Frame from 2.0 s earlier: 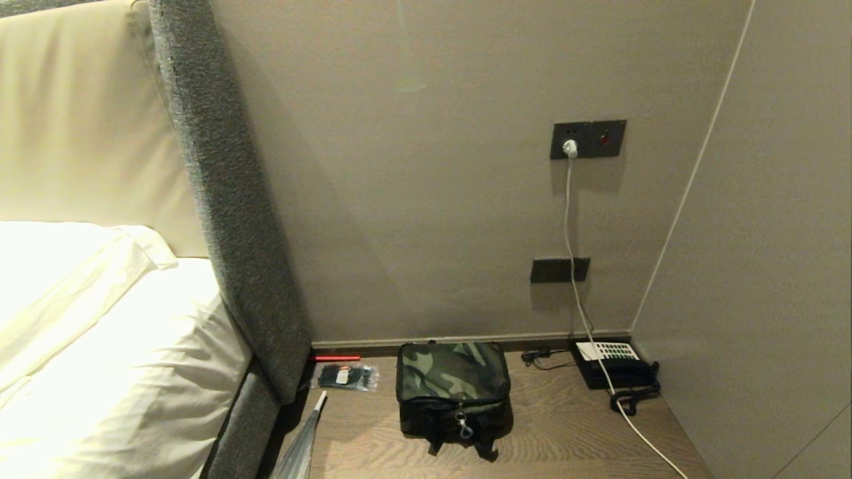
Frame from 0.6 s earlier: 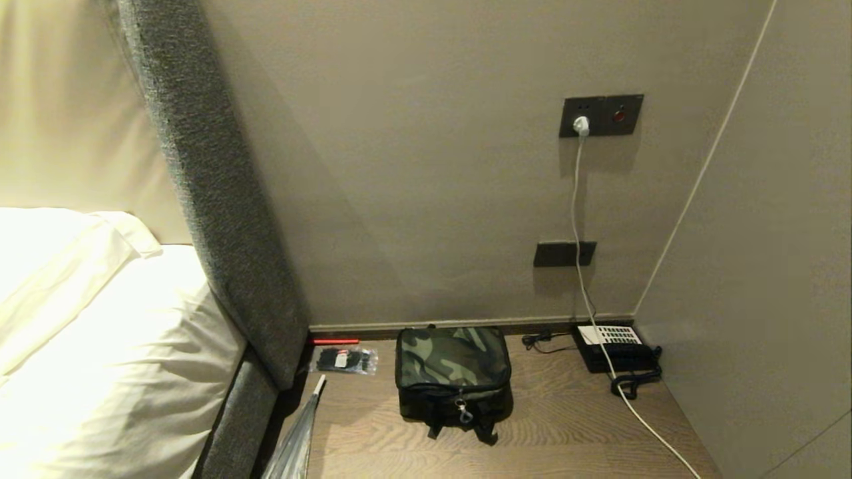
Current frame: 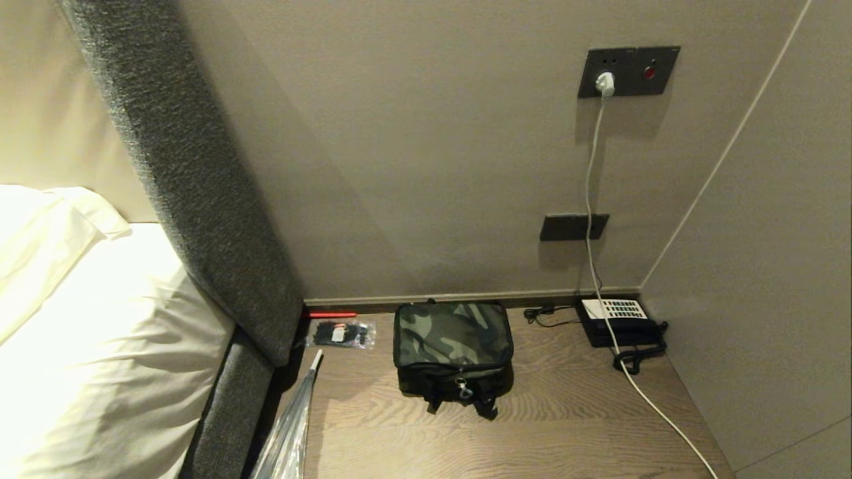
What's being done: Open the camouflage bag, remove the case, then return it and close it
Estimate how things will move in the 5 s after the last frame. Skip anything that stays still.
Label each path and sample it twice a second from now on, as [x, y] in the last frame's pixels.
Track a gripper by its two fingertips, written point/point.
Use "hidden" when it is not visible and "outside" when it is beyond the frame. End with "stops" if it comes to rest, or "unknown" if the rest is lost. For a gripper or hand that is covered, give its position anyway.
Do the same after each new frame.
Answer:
camouflage bag: [454, 353] [454, 333] [454, 313] [455, 294] [456, 275] [458, 254] [459, 236] stops

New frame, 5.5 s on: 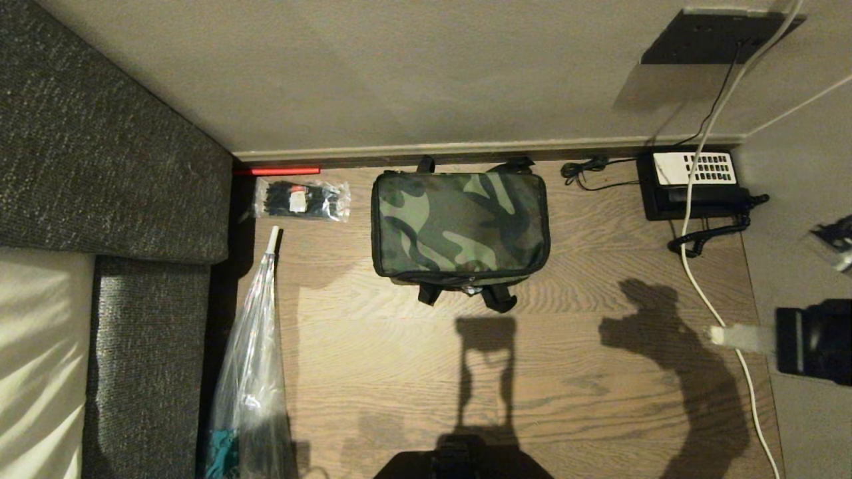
robot's right gripper: [702, 333]/[704, 333] [556, 288]/[558, 288] [505, 321]/[506, 321] [467, 307]/[498, 306] [450, 303]/[492, 302] [443, 303]/[488, 302] [441, 301]/[487, 301] [446, 289]/[491, 291] [462, 289]/[478, 290] [468, 291]/[480, 291] [478, 294]/[490, 294]

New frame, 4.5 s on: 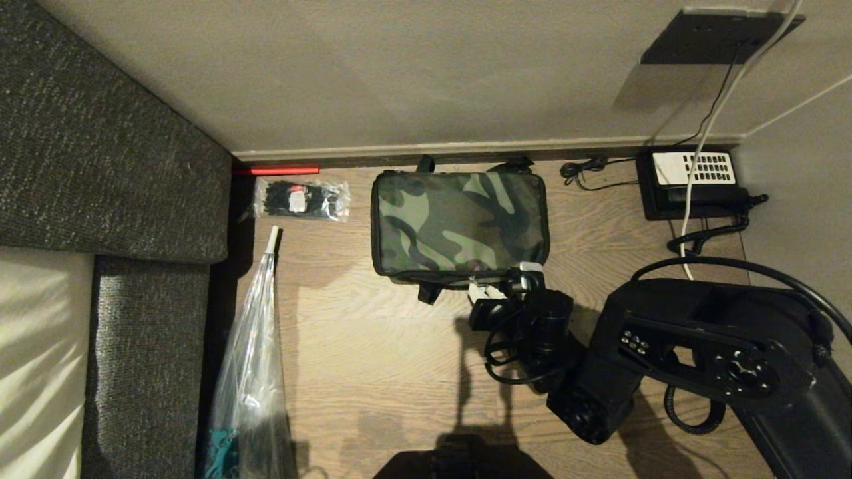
robot's right gripper: [469, 292]/[481, 291] [479, 295]/[491, 294] [490, 304]/[502, 303] [499, 305]/[511, 304] [515, 301]/[528, 301] [533, 295]/[545, 295] [543, 287]/[555, 286] [546, 283]/[558, 282] [545, 274]/[556, 272] [551, 278]/[563, 276] [553, 262]/[565, 261]

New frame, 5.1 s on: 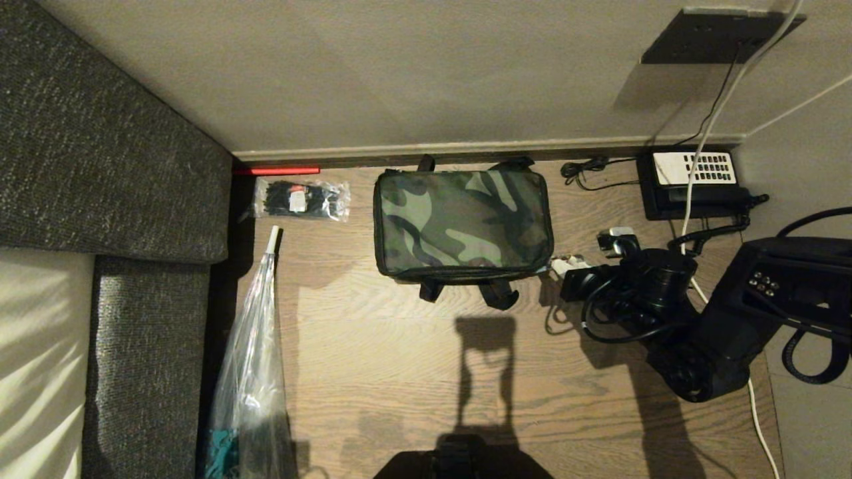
robot's right gripper: [554, 262]/[566, 261] [561, 262]/[572, 260] [560, 250]/[572, 248] [557, 237]/[568, 235] [554, 224]/[566, 222] [553, 214]/[564, 212] stops

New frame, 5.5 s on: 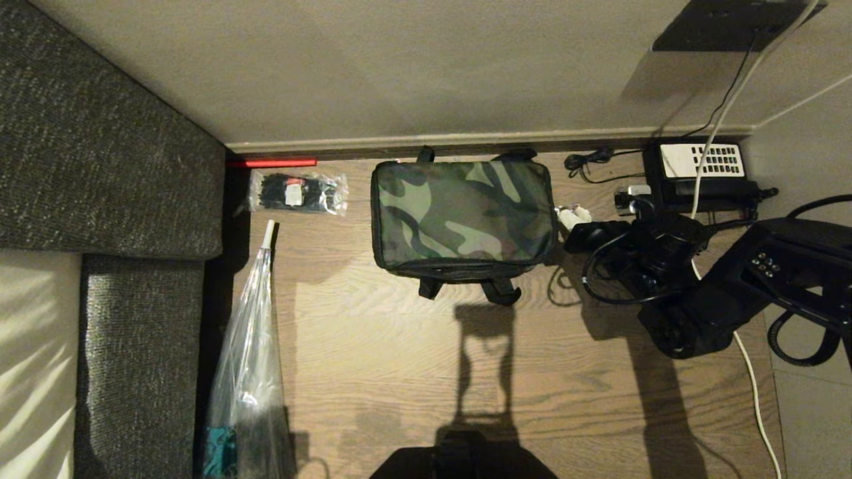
camouflage bag: [462, 222] [462, 229] [463, 236] [463, 242] [463, 242] [463, 242] [463, 241] [463, 239] [464, 236] [461, 237] [458, 238]
robot's right gripper: [558, 210]/[569, 209] [559, 211]/[570, 210] [559, 211]/[570, 210] [559, 213]/[570, 211] [558, 217]/[569, 216] [556, 209]/[567, 208] [554, 194]/[566, 193] [550, 183]/[561, 182] [547, 175]/[558, 174] [536, 189]/[547, 188] [535, 187]/[547, 184]

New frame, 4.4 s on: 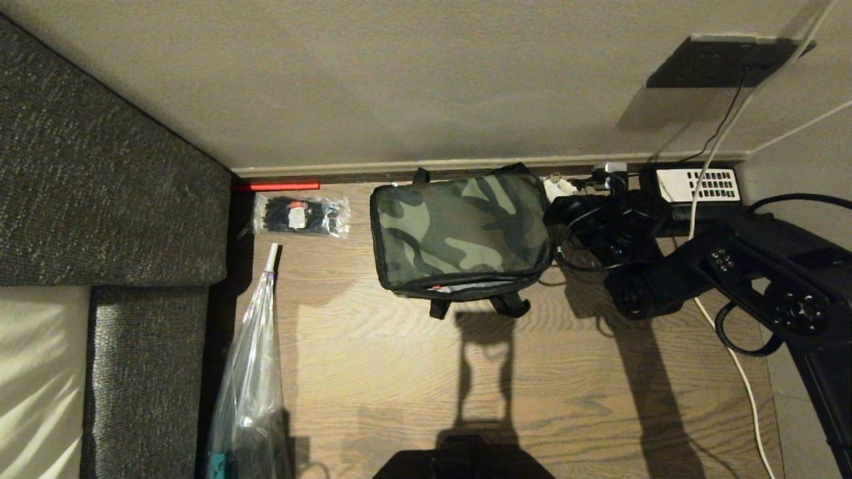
robot's right gripper: [540, 183]/[551, 182] [534, 189]/[546, 187] [530, 190]/[554, 184] [534, 221]/[570, 210] [550, 260]/[588, 249] [540, 275]/[576, 282] [515, 268]/[552, 281] [503, 257]/[541, 270] [498, 235]/[532, 256] [504, 196]/[531, 229] [515, 143]/[539, 183]

